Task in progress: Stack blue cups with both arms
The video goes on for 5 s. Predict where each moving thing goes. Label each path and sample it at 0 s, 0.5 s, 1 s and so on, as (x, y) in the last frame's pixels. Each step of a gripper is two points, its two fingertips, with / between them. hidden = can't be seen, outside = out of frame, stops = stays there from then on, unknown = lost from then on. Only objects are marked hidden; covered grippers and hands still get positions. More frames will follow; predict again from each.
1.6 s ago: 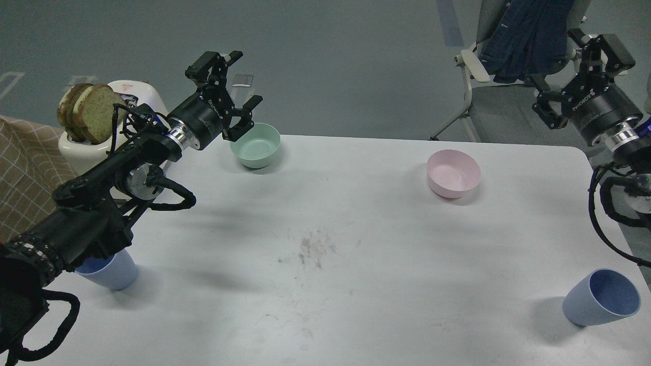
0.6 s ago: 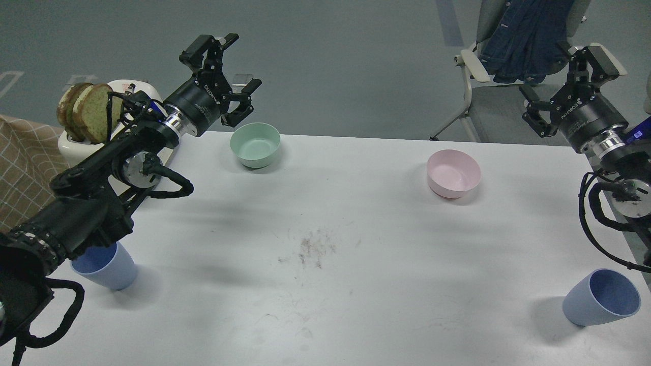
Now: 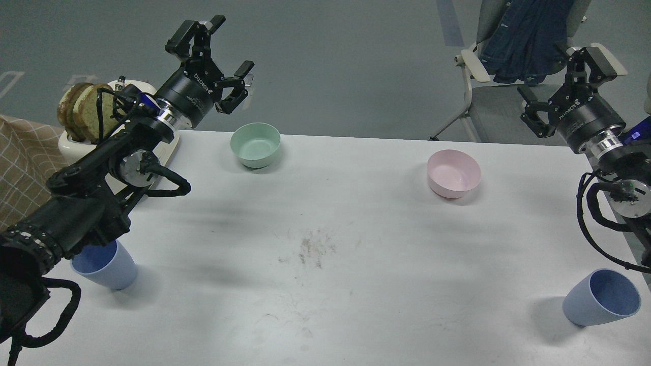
blue cup: (104, 261) (104, 261) (104, 261) (104, 261) (104, 261) (104, 261) (104, 261) (104, 257) (119, 205) (239, 188) (330, 210)
robot's left gripper: (216, 18)/(245, 59) (217, 18)/(246, 59) (216, 10)/(244, 53) (220, 23)/(213, 50) (101, 185)/(65, 172) (87, 235)/(54, 221) (87, 242)/(70, 235) (79, 241)/(79, 241) (84, 192)/(84, 192) (231, 158)/(231, 158) (335, 180)/(335, 180)
robot's right gripper: (558, 49)/(523, 89) (558, 48)/(523, 88) (557, 48)/(523, 89) (563, 45)/(527, 86) (561, 48)/(526, 88) (559, 48)/(524, 89) (561, 51)/(527, 91) (562, 52)/(527, 92) (564, 45)/(529, 86) outside/(542, 5) outside

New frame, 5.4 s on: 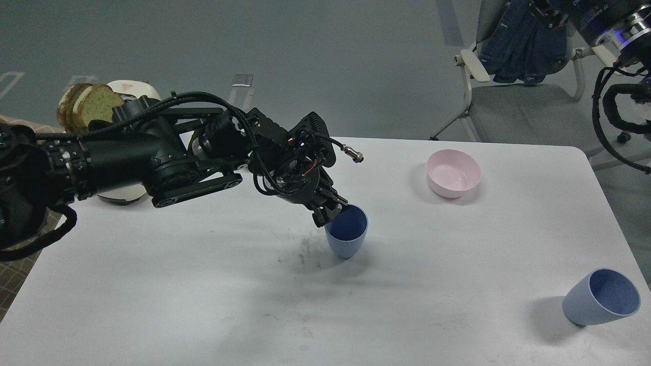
blue cup: (601, 298) (601, 298) (601, 298) (601, 298) (601, 298) (601, 298) (596, 301) (536, 250) (453, 183) (378, 191) (359, 200)
robot's left gripper: (342, 202)/(342, 202) (341, 221)/(328, 187) (394, 121)/(365, 102) outside/(343, 14) outside/(347, 32) (361, 4)/(347, 41) (358, 4)/(344, 41) (356, 4)/(343, 41) (353, 4)/(339, 41) (351, 2)/(337, 39) outside/(331, 37)
robot's right gripper: outside outside outside/(557, 15) (619, 158)/outside (637, 267)/outside (612, 292)/(641, 290) (611, 300)/(611, 300) (590, 226)/(590, 226) (472, 156)/(472, 156) (390, 179)/(390, 179) (371, 190)/(371, 190)

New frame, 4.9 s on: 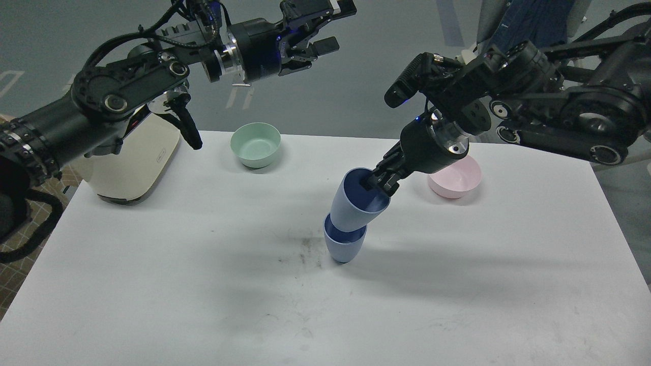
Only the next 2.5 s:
blue cup: (359, 199) (359, 207) (354, 211) (348, 224) stops
robot's left gripper: outside/(332, 37) outside/(324, 34) outside/(324, 34) outside/(323, 34) outside/(296, 41) (262, 38)/(273, 77)
robot's right gripper: (371, 189)/(371, 189) (369, 198)/(372, 193) (365, 204)/(376, 188) (381, 118)/(405, 108) (457, 24)/(463, 60) (489, 25)/(465, 67)

